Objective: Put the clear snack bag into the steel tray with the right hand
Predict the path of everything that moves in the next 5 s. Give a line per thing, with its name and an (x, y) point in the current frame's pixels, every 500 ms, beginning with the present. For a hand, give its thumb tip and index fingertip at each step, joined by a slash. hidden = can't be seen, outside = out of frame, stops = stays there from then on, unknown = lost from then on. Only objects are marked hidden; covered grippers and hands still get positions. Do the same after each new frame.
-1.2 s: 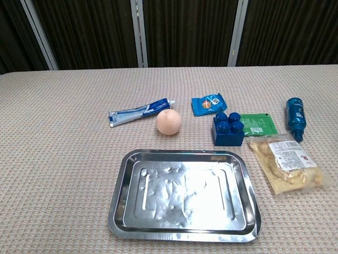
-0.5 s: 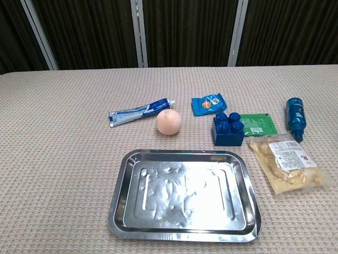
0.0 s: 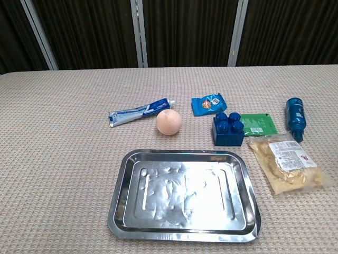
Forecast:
clear snack bag: (287, 164) (287, 164) (287, 164) (287, 164) (295, 170) (297, 170) (263, 175) (217, 182) (195, 186) stops
right robot hand: outside (337, 156)/(288, 102) (301, 186)/(243, 129) (304, 192)/(245, 142) (303, 193)/(268, 163) (297, 187)/(278, 161) (259, 190)/(245, 160) (214, 195)/(195, 161) (202, 192)/(163, 147) (243, 168)/(194, 113) (286, 138)/(246, 86)

